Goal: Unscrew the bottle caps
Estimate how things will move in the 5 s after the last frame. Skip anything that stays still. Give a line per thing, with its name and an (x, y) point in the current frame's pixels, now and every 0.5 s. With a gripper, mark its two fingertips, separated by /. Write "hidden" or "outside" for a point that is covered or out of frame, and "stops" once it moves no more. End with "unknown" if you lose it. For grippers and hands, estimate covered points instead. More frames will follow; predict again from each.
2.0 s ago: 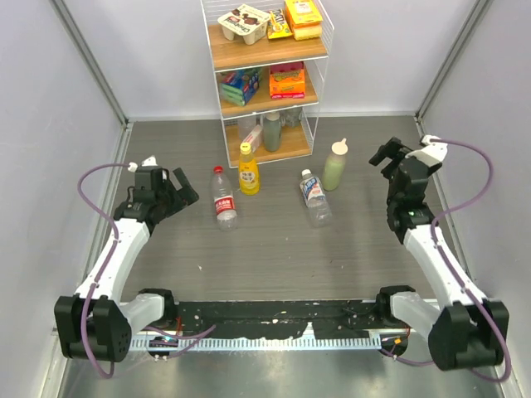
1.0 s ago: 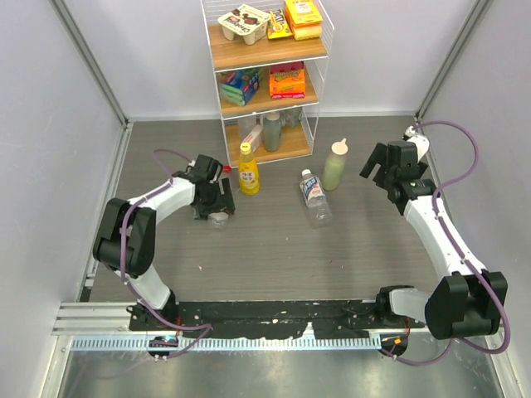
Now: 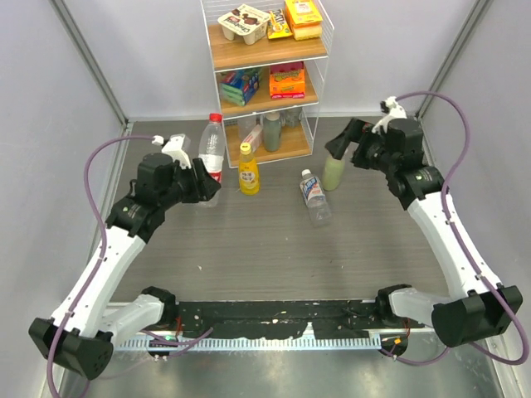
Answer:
clear bottle with red label: (211, 162) (232, 167) (241, 171) (244, 174) (247, 180) (256, 180) (273, 172) (277, 169) (273, 171) (270, 175) (255, 187)
red bottle cap: (216, 118) (243, 121) (254, 125) (258, 130) (261, 136) (279, 140) (301, 134) (306, 132) (302, 133) (299, 136) (285, 149)
robot's left gripper: (204, 185)/(218, 184) (228, 189)/(238, 193) (233, 192)/(244, 196) (235, 195)/(245, 200) (231, 193)/(249, 202) (233, 156)/(256, 171) (252, 150)/(278, 170) (254, 173)/(278, 192) (265, 177)/(282, 192) (266, 181)/(279, 193) (243, 195)/(257, 207)
robot's right gripper: (327, 146)/(353, 153) (267, 146)/(284, 148) (254, 134)/(268, 133) (248, 129)/(256, 130) (250, 133)/(255, 134) (271, 133)/(278, 135) (289, 130)/(297, 133) (296, 125)/(303, 129) (294, 128)/(300, 132) (293, 130)/(299, 135) (285, 136)/(301, 144)

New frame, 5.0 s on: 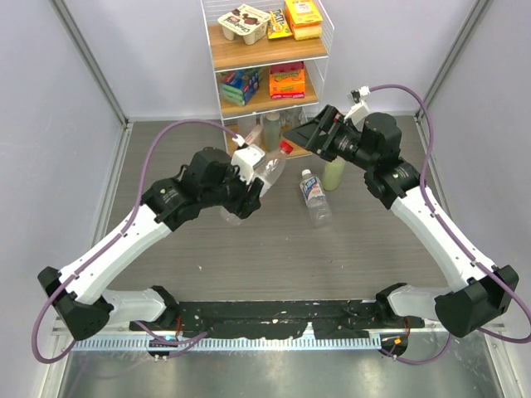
clear bottle with red label: (256, 186) (246, 198) (246, 201) (246, 201) (246, 201) (246, 201) (246, 200) (250, 194) (259, 197) (266, 207) (269, 211)
red bottle cap: (285, 148) (277, 160) (276, 163) (275, 164) (274, 164) (274, 163) (274, 162) (276, 153) (283, 150) (290, 157) (293, 161)
robot's left gripper: (246, 193)/(260, 205) (236, 204)/(250, 216) (235, 207)/(250, 219) (235, 207)/(250, 219) (234, 206)/(248, 218) (234, 206)/(248, 218) (234, 206)/(248, 217) (240, 202)/(254, 213) (256, 208)/(267, 219) (270, 219)/(273, 233) (273, 228)/(273, 242)
robot's right gripper: (285, 134)/(302, 143) (275, 156)/(289, 164) (272, 158)/(282, 164) (269, 160)/(275, 165) (267, 157)/(278, 165) (270, 159)/(275, 164) (269, 159)/(275, 163) (272, 149)/(276, 152) (277, 147)/(280, 144) (287, 155)/(285, 146) (290, 163)/(287, 154)

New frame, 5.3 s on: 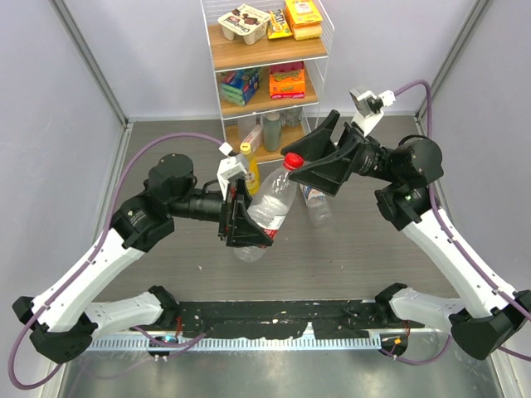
clear bottle with red label: (270, 211) (259, 215) (248, 213) (242, 205) (238, 197) (233, 201) (235, 202) (237, 204) (242, 207) (248, 212) (259, 228)
red bottle cap: (293, 161) (283, 171) (272, 172) (266, 165) (261, 156) (257, 160) (257, 162) (258, 163) (261, 165) (266, 168) (276, 184)
robot's left gripper: (272, 225)/(273, 240) (257, 229)/(264, 243) (243, 222)/(255, 234) (233, 215)/(247, 224) (227, 205)/(242, 214) (224, 207)/(239, 216) (224, 208)/(239, 217) (226, 208)/(241, 217) (230, 213)/(244, 222) (246, 223)/(256, 235) (262, 241)/(266, 255)
robot's right gripper: (290, 172)/(283, 149) (296, 159)/(308, 151) (308, 172)/(328, 172) (290, 164)/(312, 168) (273, 157)/(291, 162) (262, 159)/(276, 166) (251, 158)/(260, 163) (253, 159)/(259, 162) (254, 163)/(259, 164) (264, 170)/(265, 167) (275, 189)/(272, 180)

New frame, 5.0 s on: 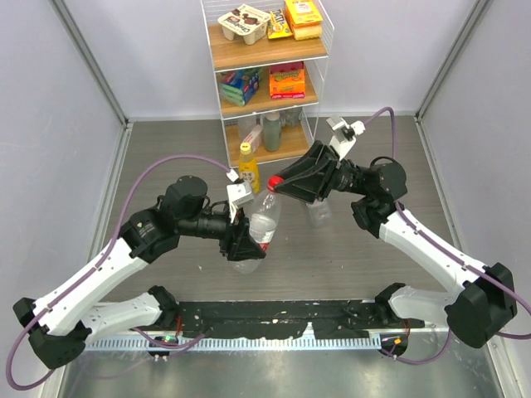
clear bottle with red label: (259, 228) (264, 233) (261, 230) (252, 220) (241, 210) (234, 206) (232, 206) (233, 207) (237, 211) (249, 225) (256, 240)
red bottle cap: (275, 183) (280, 190) (275, 185) (263, 176) (254, 167) (252, 165) (251, 166) (251, 169) (254, 173) (262, 183) (272, 196)
robot's left gripper: (261, 239)/(266, 253) (266, 245)/(268, 260) (265, 241)/(267, 256) (254, 229)/(260, 243) (236, 217)/(247, 228) (225, 214)/(238, 223) (223, 214)/(237, 223) (223, 215)/(236, 224) (229, 220)/(241, 230) (248, 237)/(256, 249) (260, 255)/(261, 269)
robot's right gripper: (274, 188)/(271, 179) (279, 195)/(275, 185) (280, 205)/(269, 179) (275, 186)/(281, 166) (273, 175)/(286, 163) (259, 163)/(276, 161) (247, 167)/(260, 166) (247, 167)/(252, 167) (251, 172)/(256, 171) (259, 186)/(260, 179) (270, 203)/(265, 192)

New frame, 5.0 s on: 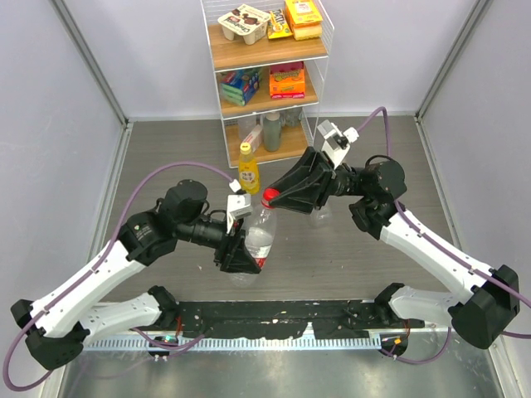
clear bottle with red label: (256, 240) (257, 240) (251, 233) (238, 220) (226, 209) (216, 199) (216, 201) (217, 202) (221, 204) (238, 219) (247, 230)
red bottle cap: (271, 197) (276, 192) (281, 181) (285, 169) hidden hidden hidden (254, 237) (254, 237) (254, 237) hidden
robot's left gripper: (259, 253)/(260, 268) (263, 258)/(262, 272) (258, 251)/(261, 265) (230, 219)/(242, 230) (215, 202)/(229, 212) (214, 206)/(227, 215) (215, 207)/(228, 217) (215, 208)/(229, 218) (217, 208)/(231, 219) (236, 223)/(246, 236) (247, 238)/(253, 253)
robot's right gripper: (269, 202)/(265, 191) (274, 207)/(268, 195) (279, 179)/(281, 168) (279, 181)/(285, 175) (262, 219)/(268, 214) (244, 232)/(251, 227) (244, 234)/(254, 227) (242, 234)/(261, 222) (250, 216)/(271, 200) (263, 210)/(275, 189) (261, 220)/(261, 196)

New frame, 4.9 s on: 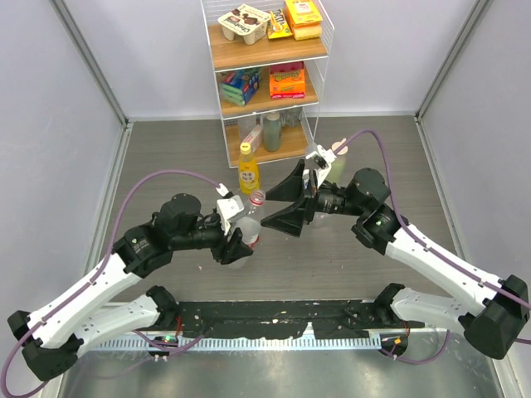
clear bottle with red label: (246, 229) (249, 232) (251, 235) (253, 238) (249, 233) (242, 225) (230, 217) stops
robot's left gripper: (246, 236)/(253, 251) (248, 239)/(254, 254) (249, 241)/(254, 254) (239, 226)/(254, 254) (210, 207)/(235, 230) (177, 195)/(211, 207) (169, 195)/(204, 204) stops
robot's right gripper: (262, 220)/(264, 195) (255, 213)/(254, 197) (254, 207)/(253, 198) (253, 210)/(254, 202) (251, 200)/(255, 192) (240, 196)/(246, 188) (222, 198)/(230, 190) (215, 200)/(223, 192) (217, 202)/(225, 194) (213, 209)/(233, 190) (217, 196)/(239, 177)

